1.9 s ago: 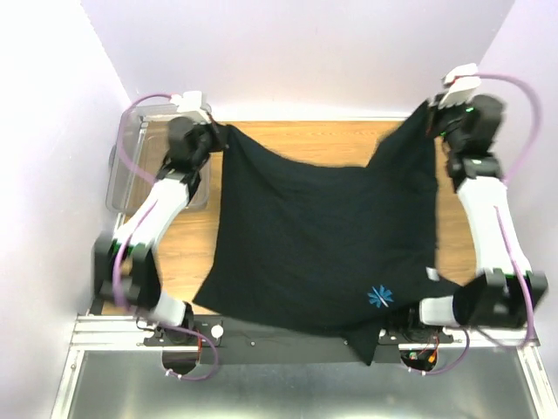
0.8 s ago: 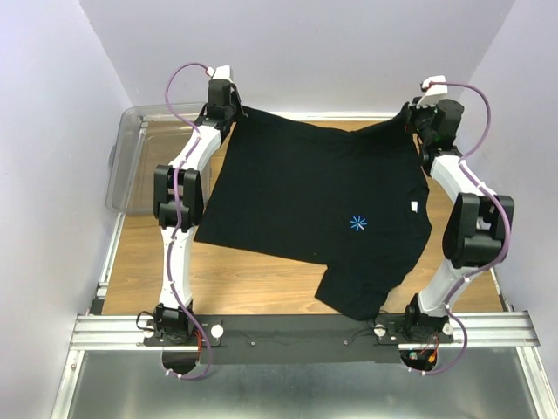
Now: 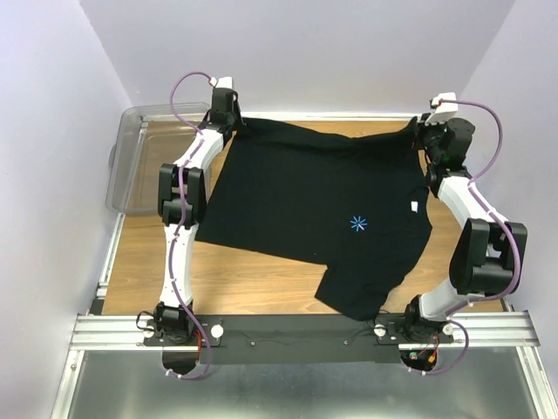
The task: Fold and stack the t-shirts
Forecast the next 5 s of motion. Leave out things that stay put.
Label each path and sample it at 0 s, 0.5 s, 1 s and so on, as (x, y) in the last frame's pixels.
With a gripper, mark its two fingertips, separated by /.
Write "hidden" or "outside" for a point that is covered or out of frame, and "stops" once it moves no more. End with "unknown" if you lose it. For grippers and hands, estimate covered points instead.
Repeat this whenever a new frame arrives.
black t-shirt: (324, 209) (323, 212) (323, 215) (323, 216) stops
robot's left gripper: (236, 120)/(236, 120) (232, 126)/(232, 126) (228, 123)/(228, 123) (225, 127)/(225, 127) (224, 131)/(224, 131) (223, 133)/(223, 133) (223, 135)/(223, 135) (210, 123)/(224, 120) (201, 95)/(217, 92) (176, 130)/(207, 128) (195, 188)/(223, 189)
robot's right gripper: (416, 124)/(416, 124) (413, 134)/(413, 134) (410, 146)/(410, 146) (408, 155)/(408, 155) (407, 161)/(407, 161) (405, 163)/(405, 163) (402, 168)/(402, 168) (398, 174)/(398, 174) (394, 187)/(394, 187) (382, 207)/(402, 194) (374, 199)/(387, 194)

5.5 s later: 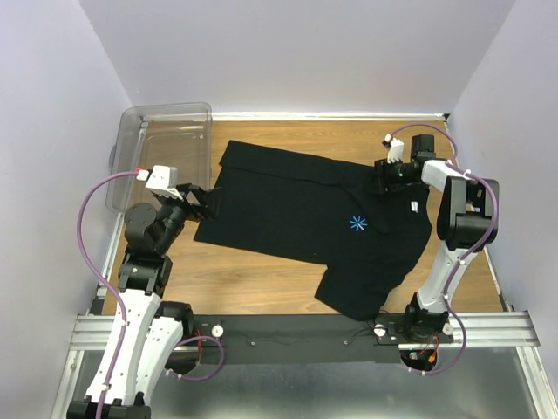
black t-shirt: (324, 220) (324, 220) (324, 220) (324, 220) (324, 220) (326, 220) (342, 212) (355, 202) (359, 198) stops
robot's left gripper: (192, 185)/(221, 187) (192, 185)/(221, 187) (192, 185)/(221, 187) (192, 185)/(221, 187) (193, 185)/(222, 187) (194, 185)/(222, 187) (195, 186)/(223, 187) (208, 192)/(230, 191) (252, 255)/(272, 244) (248, 254)/(263, 238) (245, 242)/(251, 235)
robot's right gripper: (367, 191)/(379, 188) (367, 191)/(374, 189) (364, 194)/(364, 194) (341, 206)/(347, 201) (401, 188)/(420, 192) (415, 182)/(423, 184) (424, 167)/(428, 168) (426, 145)/(444, 149) (410, 167)/(436, 155) (378, 237)/(391, 213) (385, 240)/(400, 217)

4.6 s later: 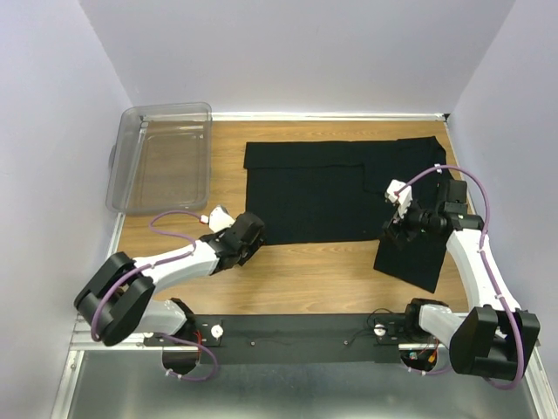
robot's left gripper: (250, 252)/(263, 236) (244, 241)/(248, 236) (239, 236)/(239, 236) (232, 247)/(249, 232) (248, 238)/(249, 238) (242, 243)/(250, 235) (248, 247)/(255, 240) (242, 244)/(247, 238) (244, 240)/(244, 240) (233, 221)/(233, 221) (224, 217)/(224, 217)
robot's right gripper: (379, 237)/(392, 213) (385, 241)/(400, 218) (385, 241)/(400, 219) (383, 242)/(398, 220) (382, 245)/(397, 224) (382, 246)/(397, 225) (381, 247)/(395, 226) (381, 247)/(395, 226) (382, 249)/(396, 228) (411, 253)/(426, 231) (406, 278)/(410, 254)

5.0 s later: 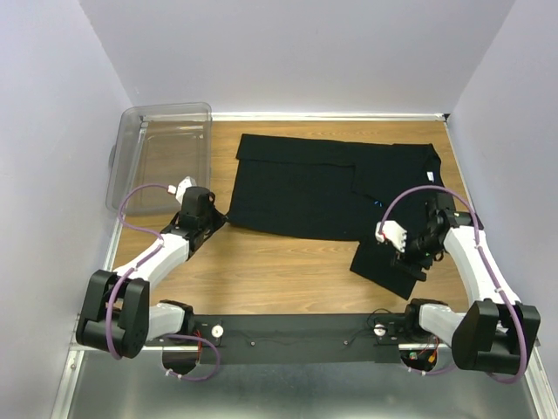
black t-shirt: (348, 200) (348, 200) (348, 200) (348, 200) (347, 198) (344, 194) (341, 189) stops
robot's left gripper: (224, 216)/(224, 216) (228, 214)/(228, 214) (235, 212)/(235, 212) (235, 210)/(235, 210) stops
robot's right gripper: (405, 279)/(408, 256) (396, 288)/(394, 270) (386, 294)/(385, 277) (376, 287)/(377, 274) (376, 277)/(376, 276) (351, 220)/(355, 204) (358, 223)/(366, 205) (360, 241)/(366, 225) (363, 241)/(368, 228) (367, 239)/(369, 233) (364, 233)/(370, 220)

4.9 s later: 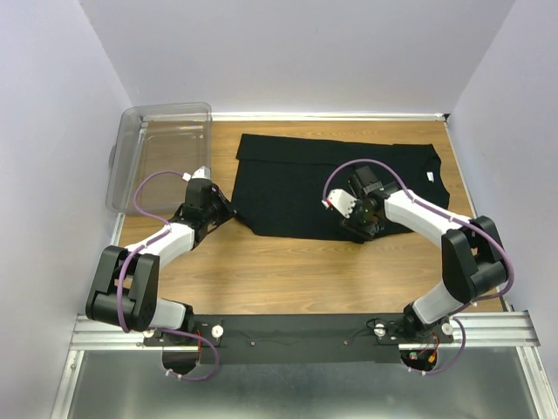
black t-shirt: (340, 188) (340, 188) (340, 188) (340, 188) (340, 188) (340, 188) (340, 187) (341, 187) (343, 181) (343, 177) (343, 176)
robot's left gripper: (238, 208)/(238, 208) (238, 208)/(238, 208) (239, 208)/(239, 208) (239, 208)/(239, 208) (239, 208)/(239, 208) (240, 208)/(240, 208) (240, 207)/(240, 207) (238, 201)/(238, 201) (237, 182)/(237, 182) (234, 172)/(234, 172) (233, 169)/(233, 169)
robot's right gripper: (365, 238)/(370, 225) (363, 227)/(369, 214) (367, 249)/(371, 235) (366, 250)/(369, 238) (365, 246)/(368, 237) (369, 231)/(369, 231) (379, 207)/(379, 207) (412, 189)/(412, 189) (427, 174)/(427, 174) (433, 162)/(433, 162) (434, 158)/(434, 158)

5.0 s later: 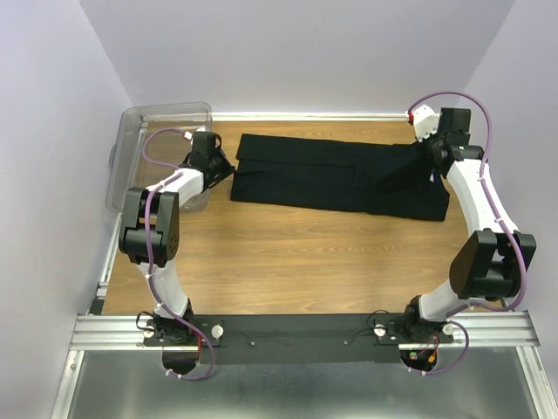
robot's left gripper: (233, 169)/(233, 169) (234, 169)/(234, 169) (234, 169)/(234, 169) (230, 170)/(234, 167) (214, 126)/(231, 122) (198, 174)/(219, 174) stops
robot's right gripper: (434, 158)/(434, 158) (432, 153)/(432, 153) (429, 147)/(429, 147) (422, 143)/(425, 141) (398, 150)/(410, 145) (355, 168)/(367, 163) (376, 180)/(389, 173) (384, 187)/(393, 183) (372, 162)/(385, 160) (380, 172)/(381, 171) (391, 179)/(392, 179)

